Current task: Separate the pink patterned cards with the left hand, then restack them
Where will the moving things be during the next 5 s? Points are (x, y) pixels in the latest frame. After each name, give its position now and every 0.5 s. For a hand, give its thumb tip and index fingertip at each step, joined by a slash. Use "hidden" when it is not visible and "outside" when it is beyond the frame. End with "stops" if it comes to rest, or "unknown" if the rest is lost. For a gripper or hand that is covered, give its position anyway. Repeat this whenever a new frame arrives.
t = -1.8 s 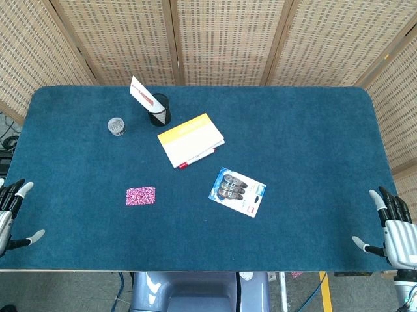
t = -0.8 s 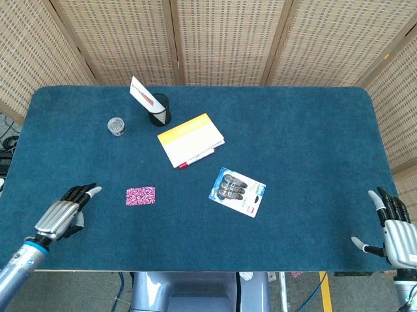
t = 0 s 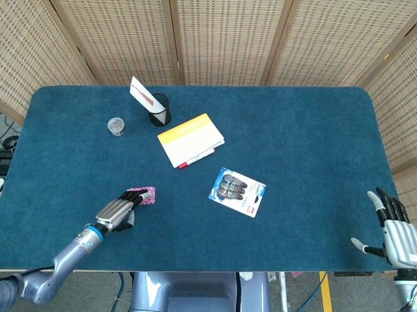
pink patterned card: (141, 196) (148, 203) (155, 213) (159, 220) stops
pink patterned card: (141, 196) (142, 197) (143, 198) (143, 198) (143, 197) (138, 191) (122, 180) stops
left robot hand: (132, 212)/(150, 194) (140, 221)/(159, 203) (147, 232)/(168, 216) (147, 234)/(169, 217) (141, 219)/(160, 202) (134, 209)/(151, 192) (119, 193)/(134, 175) (123, 199)/(133, 177) (129, 204)/(135, 180) (135, 207)/(140, 183) (136, 207)/(141, 186)

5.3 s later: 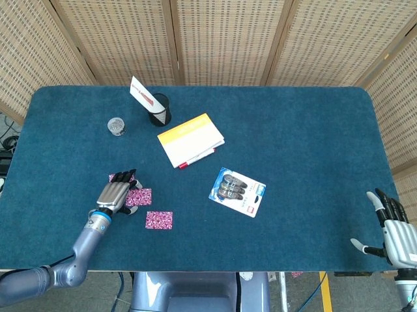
pink patterned card: (139, 196) (137, 196) (140, 196) (152, 211) (158, 219) stops
left robot hand: (137, 207)/(141, 187) (136, 206)/(139, 187) (138, 206)/(142, 187) (149, 220)/(155, 202) (155, 228)/(162, 209) (159, 230)/(165, 210) (157, 231)/(164, 205) (142, 218)/(146, 188) (119, 196)/(115, 166) (119, 192)/(115, 167) (119, 190)/(116, 169)

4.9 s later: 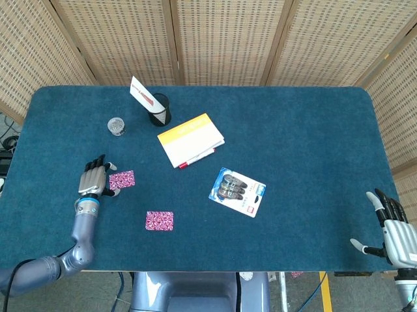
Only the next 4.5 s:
pink patterned card: (122, 180) (122, 180) (122, 181) (126, 181) (143, 192) (160, 216) (160, 219) stops
left robot hand: (119, 190)/(116, 169) (120, 190)/(117, 172) (121, 190)/(118, 173) (124, 191)/(121, 174) (139, 202)/(139, 184) (155, 226)/(159, 206) (156, 229)/(159, 210) (155, 231)/(160, 205) (149, 227)/(155, 190) (112, 223)/(112, 179)

